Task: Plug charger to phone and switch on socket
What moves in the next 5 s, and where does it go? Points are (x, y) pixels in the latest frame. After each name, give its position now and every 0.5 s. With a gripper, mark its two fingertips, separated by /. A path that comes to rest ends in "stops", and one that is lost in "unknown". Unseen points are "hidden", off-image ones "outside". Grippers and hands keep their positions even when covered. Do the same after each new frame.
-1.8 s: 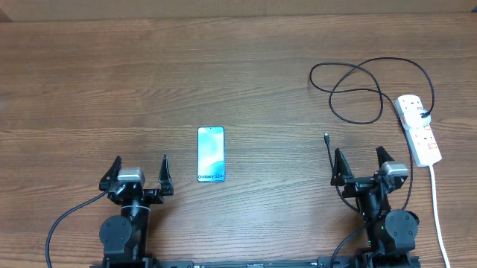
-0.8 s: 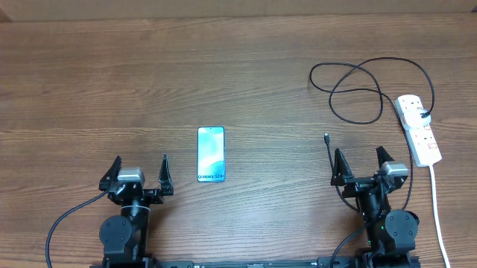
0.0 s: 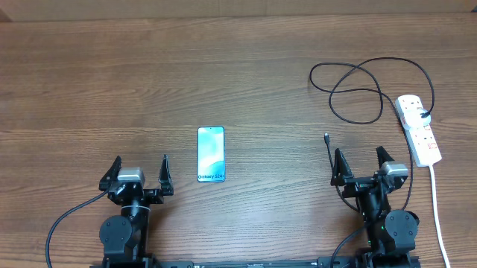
robot's left gripper: (122, 158)/(163, 157) (124, 160)/(164, 159) (119, 154)/(162, 155) (120, 127)/(165, 130) (156, 111)/(201, 121) (187, 118)/(226, 125) (182, 138)/(219, 134) (189, 148)/(223, 148) (195, 150)/(229, 151) (190, 147)/(224, 149) (193, 152)/(227, 152)

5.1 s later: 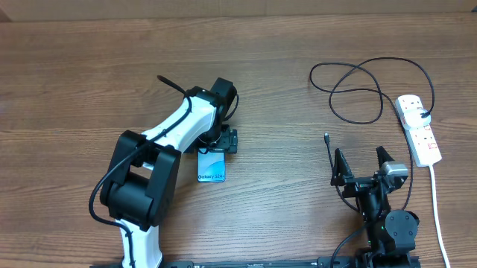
Galaxy phone with blue screen: (211, 154) (212, 154) (214, 154) (215, 154) (216, 155) (215, 155) (215, 155) (215, 156) (216, 155) (222, 146) (229, 144)
robot's left gripper: (195, 152)/(228, 153) (197, 155)/(230, 155) (202, 155)/(229, 155) (200, 156)/(230, 156) (204, 156)/(226, 156) (205, 155)/(226, 156) (205, 155)/(226, 155) (205, 156)/(226, 157) (206, 156)/(227, 157) (210, 146)/(232, 146) (218, 145)/(241, 143)

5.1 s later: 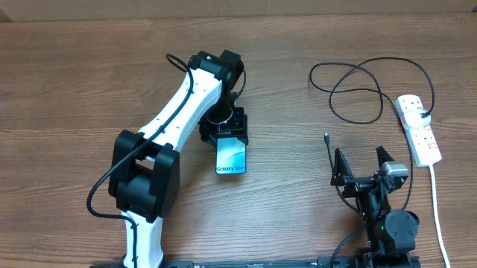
Galaxy phone with blue screen: (230, 144) (236, 144) (242, 137) (242, 130) (236, 118) (236, 117) (236, 117) (234, 117) (235, 117) stops
robot's left gripper: (221, 146)/(243, 144) (228, 147)/(250, 140) (235, 141)/(255, 129) (237, 135)/(254, 119) (233, 125)/(246, 106) (233, 124)/(246, 105) (232, 124)/(246, 106) (231, 123)/(244, 106) (231, 123)/(245, 106) (231, 123)/(245, 106) (234, 122)/(248, 105)
robot's right gripper: (339, 150)/(377, 149) (339, 150)/(377, 149) (339, 150)/(377, 149) (336, 151)/(368, 149) (309, 171)/(323, 162) (303, 181)/(313, 169) (302, 181)/(313, 170) (300, 177)/(313, 170) (299, 167)/(313, 166) (285, 151)/(302, 153) (256, 147)/(277, 142)

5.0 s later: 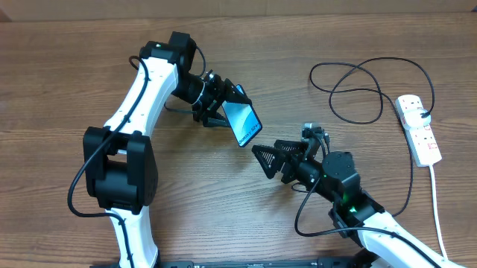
Galaxy phone with blue screen: (238, 115) (250, 116) (260, 119) (268, 121) (269, 121) (270, 121) (271, 121) (270, 122) (264, 130) (250, 127) (231, 153)
robot's left gripper: (234, 122)/(248, 105) (246, 123)/(261, 107) (260, 125)/(275, 110) (262, 127)/(278, 113) (263, 128)/(279, 113) (264, 128)/(280, 113) (265, 126)/(281, 111) (262, 127)/(283, 109) (235, 115)/(258, 91) (176, 103)/(204, 81) (150, 115)/(186, 95)
robot's right gripper: (256, 147)/(277, 142) (259, 129)/(278, 127) (257, 124)/(274, 124) (262, 123)/(274, 124) (264, 126)/(273, 126) (268, 126)/(273, 126) (274, 125)/(275, 125) (273, 125)/(273, 125) (267, 134)/(267, 134) (255, 130)/(255, 130) (238, 155)/(238, 155)

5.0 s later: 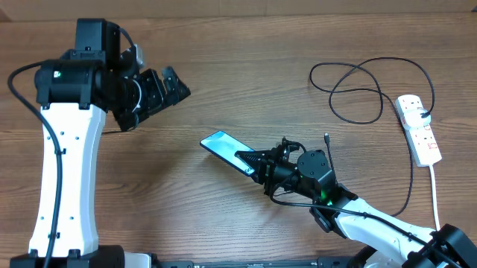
Galaxy phone with blue screen: (231, 153) (231, 138) (217, 131) (219, 132) (222, 141) (222, 128) (223, 126) (225, 122) (226, 115) (226, 111) (217, 126)
robot's left gripper: (150, 115)/(186, 95) (163, 124)/(197, 107) (184, 136)/(211, 116) (197, 143)/(211, 120) (215, 139)/(225, 122) (220, 127)/(220, 126) (220, 126)/(220, 125) (221, 120)/(222, 119) (225, 109)/(225, 109) (225, 106)/(225, 106) (202, 113)/(202, 113)
robot's right gripper: (238, 155)/(238, 155) (231, 137)/(231, 137) (224, 134)/(224, 134) (226, 135)/(226, 135) (222, 138)/(222, 138) (224, 132)/(224, 132) (225, 131)/(225, 131) (226, 127)/(226, 127) (230, 117)/(229, 120) (231, 112)/(226, 126) (225, 121)/(222, 153)

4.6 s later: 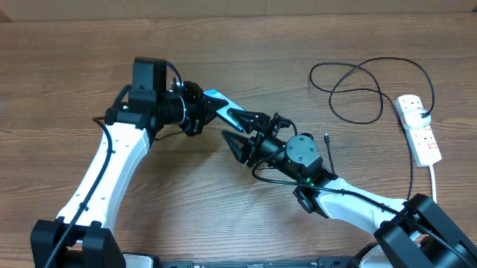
Galaxy phone with blue screen: (226, 110) (215, 129) (203, 149) (209, 153) (220, 153) (230, 153) (232, 153) (232, 153) (232, 153) (232, 143) (230, 112)
black charger cable: (373, 118) (373, 118) (373, 118) (373, 118) (373, 118) (373, 118) (373, 118) (372, 118) (369, 121) (362, 124) (351, 128)
robot's left gripper: (224, 106)/(224, 106) (197, 119)/(197, 119) (199, 144)/(200, 144) (209, 142)/(209, 142) (233, 148)/(233, 148) (234, 147)/(234, 147) (234, 147)/(234, 147) (234, 147)/(234, 147) (234, 147)/(234, 147) (236, 139)/(236, 139) (228, 99)/(228, 99)
robot's right gripper: (229, 113)/(224, 131) (224, 125)/(224, 156) (226, 144)/(247, 153) (268, 138)/(294, 147) (307, 137)/(341, 147) (309, 128)/(342, 136) (311, 142)/(337, 145) (317, 142)/(326, 143) (319, 144)/(319, 144) (301, 155)/(301, 155) (273, 160)/(273, 160)

